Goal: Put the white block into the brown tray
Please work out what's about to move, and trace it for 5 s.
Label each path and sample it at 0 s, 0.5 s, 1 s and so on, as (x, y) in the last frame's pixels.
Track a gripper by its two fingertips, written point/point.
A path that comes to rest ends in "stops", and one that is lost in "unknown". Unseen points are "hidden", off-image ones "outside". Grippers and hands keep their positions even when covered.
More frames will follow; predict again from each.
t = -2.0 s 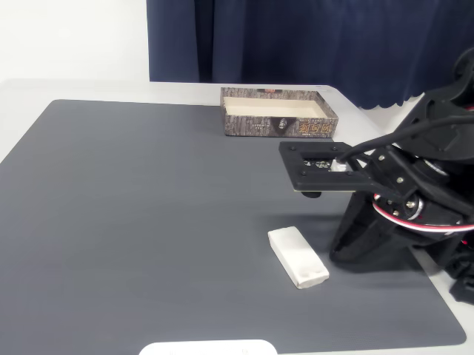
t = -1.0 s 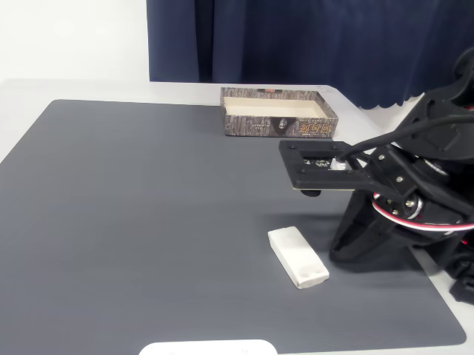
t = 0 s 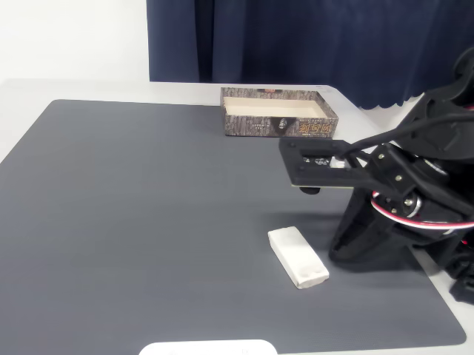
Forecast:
gripper: (351, 262)/(351, 262) (356, 258)/(356, 258) (356, 241)/(356, 241) (337, 243)/(337, 243) (325, 244)/(325, 244) (324, 247)/(324, 247) (314, 240)/(314, 241) (334, 244)/(331, 245) (343, 248)/(338, 250) (344, 249)/(308, 263) (341, 241)/(293, 257)

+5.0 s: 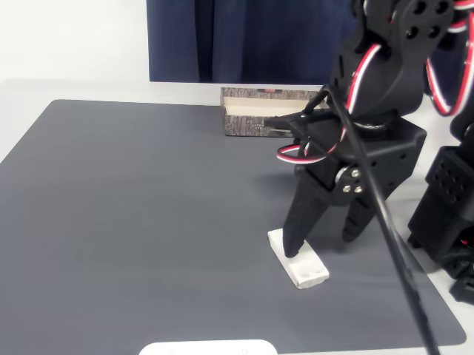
gripper: (341, 241)/(292, 258) (341, 233)/(290, 256) (326, 239)/(274, 261) (336, 238)/(284, 263) (344, 243)/(291, 267) (330, 247)/(276, 268) (332, 249)/(278, 271) (324, 254)/(270, 274) (319, 256)/(268, 274) (319, 257)/(273, 273) (317, 258)/(273, 273)

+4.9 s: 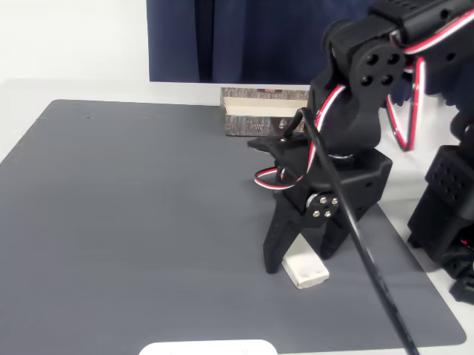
white block: (298, 257) (298, 257) (298, 257) (298, 257) (298, 257) (299, 257) (300, 257) (302, 258) (288, 247) (264, 188) (265, 117)
gripper: (318, 258)/(273, 273) (313, 259)/(272, 273) (313, 259)/(273, 273) (311, 259)/(275, 272) (310, 259)/(276, 271) (310, 259)/(284, 268) (310, 258)/(287, 267) (309, 259)/(289, 266) (294, 248)/(274, 253) (266, 194)/(247, 195) (273, 117)/(257, 116)

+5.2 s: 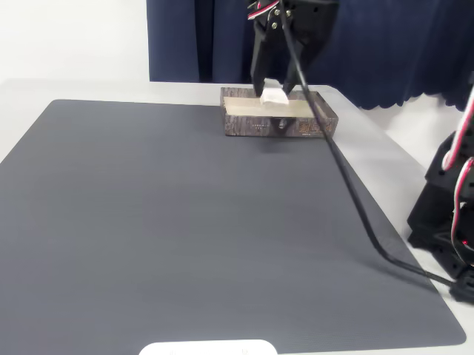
white block: (273, 92) (273, 81) (284, 92) (282, 92) (277, 98) (272, 103) (267, 109) (265, 115) stops
gripper: (277, 98)/(263, 97) (280, 84)/(268, 84) (290, 94)/(279, 95) (284, 89)/(283, 96) (271, 83)/(274, 90) (269, 99)/(272, 106) (267, 104)/(270, 111) (267, 106)/(272, 120) (267, 99)/(272, 118) (269, 97)/(268, 99) (273, 118)/(273, 118)

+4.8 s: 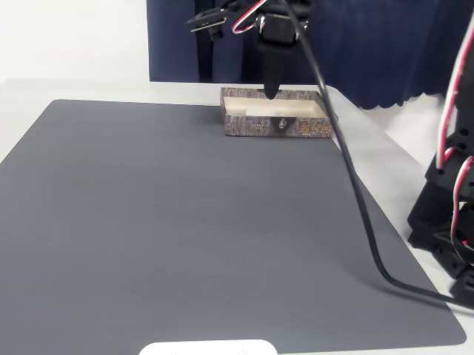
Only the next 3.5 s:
gripper: (269, 101)/(269, 101) (288, 166)/(288, 166) (329, 242)/(329, 242) (338, 255)/(338, 255) (332, 271)/(332, 271) (348, 270)/(348, 270) stops

